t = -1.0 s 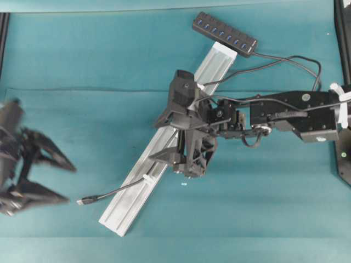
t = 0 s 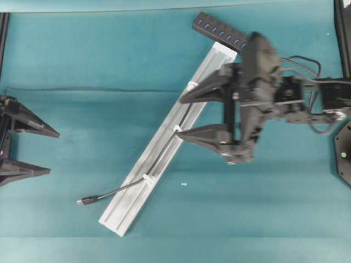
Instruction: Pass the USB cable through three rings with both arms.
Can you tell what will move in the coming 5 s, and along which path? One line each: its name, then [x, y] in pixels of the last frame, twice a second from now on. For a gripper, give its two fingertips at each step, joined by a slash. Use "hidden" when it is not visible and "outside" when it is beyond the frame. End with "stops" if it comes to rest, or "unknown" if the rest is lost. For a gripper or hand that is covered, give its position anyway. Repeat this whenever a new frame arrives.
robot's left gripper: [59, 133]/[46, 175] [56, 130]/[42, 173] [51, 122]/[36, 168] [53, 123]/[38, 166] [55, 121]/[40, 165] [54, 121]/[39, 165] [54, 120]/[38, 164] [49, 118]/[33, 163] [49, 118]/[33, 163] [48, 116]/[30, 162] [45, 114]/[26, 160]
robot's right gripper: [177, 137]/[182, 96] [212, 136]/[215, 95] [264, 134]/[262, 91] [294, 133]/[289, 90] [300, 135]/[294, 93] [311, 132]/[303, 90] [312, 134]/[303, 93] [310, 137]/[303, 98] [318, 136]/[309, 96] [317, 138]/[308, 98] [317, 139]/[308, 99]

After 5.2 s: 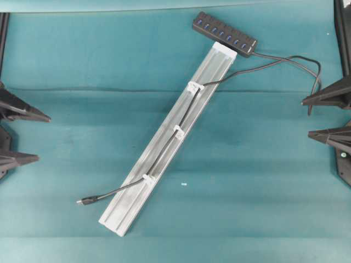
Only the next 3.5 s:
robot's left gripper: [47, 116]/[29, 162] [51, 120]/[35, 165] [45, 116]/[27, 162] [42, 114]/[27, 163] [34, 109]/[20, 161] [36, 110]/[22, 161] [39, 112]/[24, 162] [41, 113]/[27, 163]
robot's right gripper: [317, 139]/[308, 99] [318, 136]/[308, 96] [316, 144]/[306, 105] [334, 142]/[323, 97] [340, 145]/[327, 99] [341, 144]/[328, 98] [348, 142]/[334, 95] outside/[344, 91]

